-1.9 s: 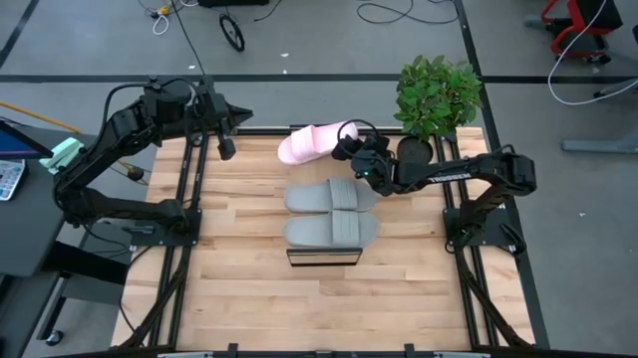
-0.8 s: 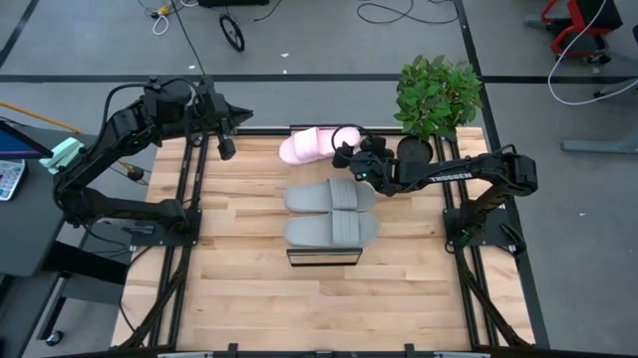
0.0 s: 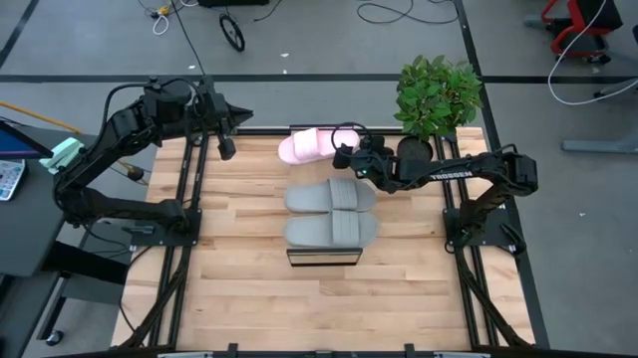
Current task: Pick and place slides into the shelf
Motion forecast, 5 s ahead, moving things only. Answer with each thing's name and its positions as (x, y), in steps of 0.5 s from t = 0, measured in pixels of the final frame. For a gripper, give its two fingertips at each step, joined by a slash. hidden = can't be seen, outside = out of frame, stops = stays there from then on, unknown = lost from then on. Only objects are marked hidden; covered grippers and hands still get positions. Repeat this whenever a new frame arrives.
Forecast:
robot's left gripper: (251, 113)/(252, 115) (251, 113)/(252, 115) (260, 140)/(261, 142) (265, 167)/(265, 169) (268, 170)/(269, 171) (264, 160)/(265, 161) (270, 168)/(272, 172) (283, 179)/(283, 181) stops
robot's right gripper: (342, 144)/(359, 144) (351, 140)/(368, 141) (371, 166)/(389, 159) (389, 178)/(407, 167) (394, 177)/(411, 167) (394, 176)/(411, 167) (394, 176)/(411, 167) (394, 176)/(411, 167) (394, 176)/(411, 167) (394, 176)/(411, 168) (394, 189)/(410, 185)

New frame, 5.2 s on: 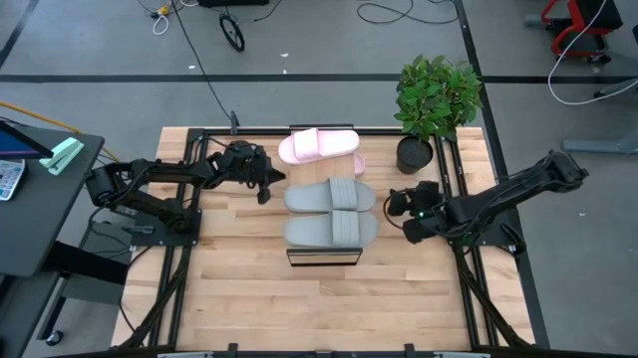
robot's right gripper: (390, 189)/(405, 188) (385, 181)/(396, 186) (374, 176)/(385, 181) (365, 174)/(375, 179) (360, 169)/(370, 173) (358, 167)/(369, 172) stops

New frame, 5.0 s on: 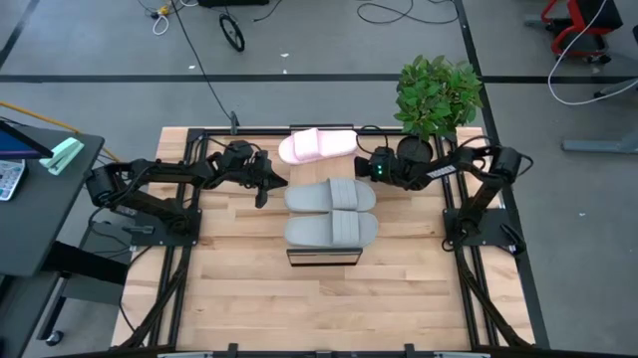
pink slide sandal: hidden hidden hidden (345, 170) (362, 172) (383, 174) (399, 174) (403, 177) (403, 170) (403, 160) (404, 156)
robot's right gripper: (356, 167)/(365, 169) (360, 169)/(361, 170) (368, 176)/(369, 176) (384, 181)/(385, 181) (390, 175)/(391, 175) (411, 177)/(413, 177) (432, 170)/(434, 169) (432, 166)/(434, 165) (431, 155)/(432, 154) (433, 142)/(434, 141) (433, 140)/(434, 139)

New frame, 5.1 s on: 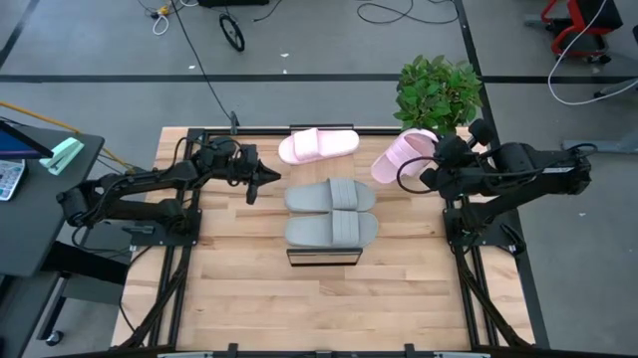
pink slide sandal: (405, 155) (400, 160) (390, 156) (376, 154) (355, 160) (335, 165) (323, 161) (318, 153) (316, 150) stops
robot's left gripper: (280, 176)/(280, 177) (280, 176)/(280, 177) (281, 173)/(281, 174) (285, 153)/(284, 158) (279, 140)/(277, 149) (285, 145)/(283, 158) (293, 145)/(290, 162) (293, 134)/(291, 153) (299, 126)/(299, 146) (303, 126)/(303, 146) (307, 125)/(307, 142)
robot's right gripper: (433, 139)/(435, 138) (426, 143)/(427, 142) (413, 139)/(414, 138) (400, 135)/(401, 134) (378, 140)/(379, 139) (350, 143)/(351, 141) (333, 143)/(333, 141) (326, 135)/(326, 134) (324, 135)/(324, 134) stops

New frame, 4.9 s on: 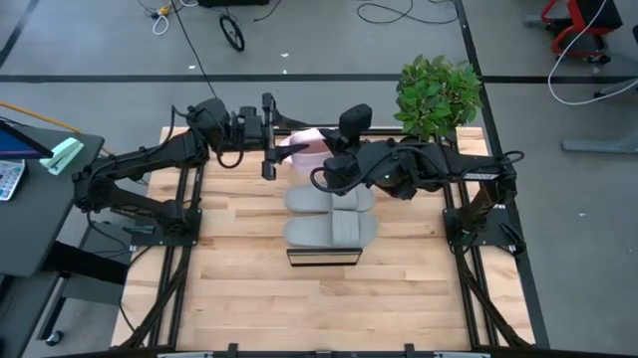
pink slide sandal: (313, 150) (314, 151) (315, 150) (317, 147) (314, 149) (311, 145) (304, 135) (303, 126) (306, 126) (299, 134) (297, 140)
robot's left gripper: (307, 125)/(307, 143) (307, 128)/(307, 141) (312, 120)/(312, 135) (318, 118)/(318, 131) (311, 118)/(311, 129) (311, 119)/(311, 125) (302, 110)/(302, 114) (290, 97)/(291, 101) (282, 99)/(283, 101) (270, 125)/(270, 125) (264, 136)/(263, 136)
robot's right gripper: (322, 133)/(322, 132) (322, 135)/(322, 134) (323, 132)/(323, 130) (325, 131)/(325, 130) (324, 135)/(324, 133) (324, 134)/(324, 130) (346, 119)/(349, 106) (375, 125)/(383, 112) (383, 143)/(391, 131) (378, 166)/(382, 154) (377, 164)/(382, 156)

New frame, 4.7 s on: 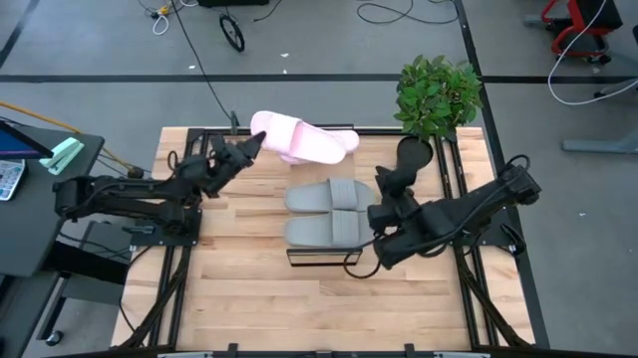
pink slide sandal: (297, 137) (297, 142) (299, 150) (303, 150) (308, 154) (312, 153) (315, 152) (317, 154) (318, 155) (320, 161) (323, 148)
robot's left gripper: (266, 133)/(265, 133) (264, 138)/(263, 138) (265, 143)/(265, 143) (271, 144)/(271, 144) (276, 151)/(276, 151) (279, 149)/(278, 149) (281, 150)/(281, 150) (281, 150)/(281, 150) (282, 157)/(285, 160) (279, 168)/(284, 174) (266, 164)/(273, 170)
robot's right gripper: (377, 175)/(378, 166) (380, 155)/(391, 147) (399, 165)/(409, 160) (380, 191)/(383, 187) (365, 183)/(366, 177) (359, 168)/(360, 162) (349, 164)/(351, 157) (350, 159)/(351, 157) (352, 158)/(353, 157) stops

